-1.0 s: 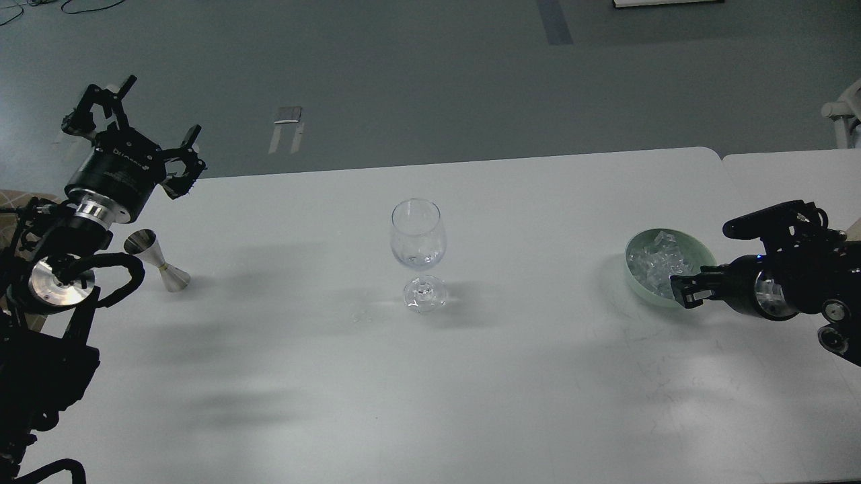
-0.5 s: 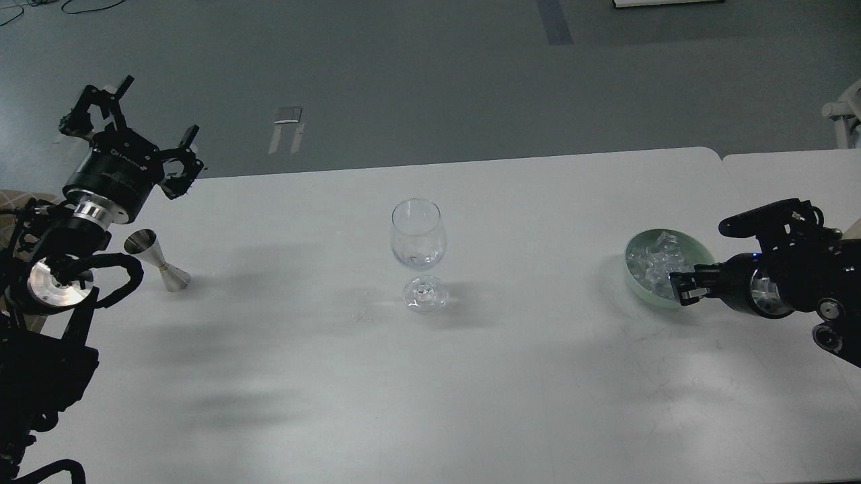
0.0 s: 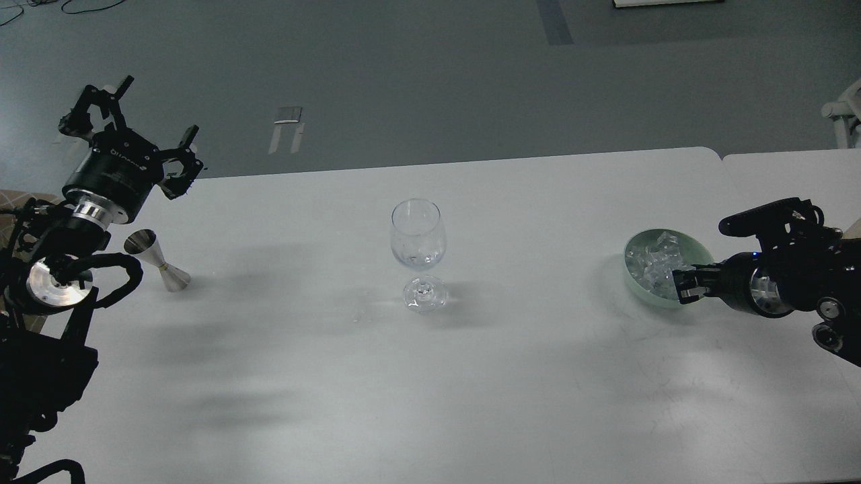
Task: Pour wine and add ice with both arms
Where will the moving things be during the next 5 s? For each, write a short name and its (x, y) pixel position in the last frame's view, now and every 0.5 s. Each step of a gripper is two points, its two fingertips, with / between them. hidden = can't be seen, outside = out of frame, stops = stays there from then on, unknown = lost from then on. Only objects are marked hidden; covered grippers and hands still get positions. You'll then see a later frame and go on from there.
clear ice cube: (679, 270) (670, 202) (533, 143) (435, 160) (404, 183) (408, 211) (420, 251) stops
robot's left gripper: (129, 80)/(190, 125) (134, 81)/(194, 126) (131, 78)/(191, 123) (123, 77)/(184, 123) (122, 77)/(183, 123) (121, 77)/(182, 123) (123, 78)/(183, 124) (123, 76)/(183, 122) (116, 46)/(181, 94) (118, 40)/(183, 89) (139, 28)/(196, 79)
robot's right gripper: (677, 280)/(687, 276) (655, 203)/(666, 200) (518, 151)/(528, 148) (423, 172)/(433, 168) (389, 197)/(401, 192) (394, 200)/(410, 193) (398, 200)/(420, 190) (392, 116)/(450, 109) outside outside outside/(616, 9)

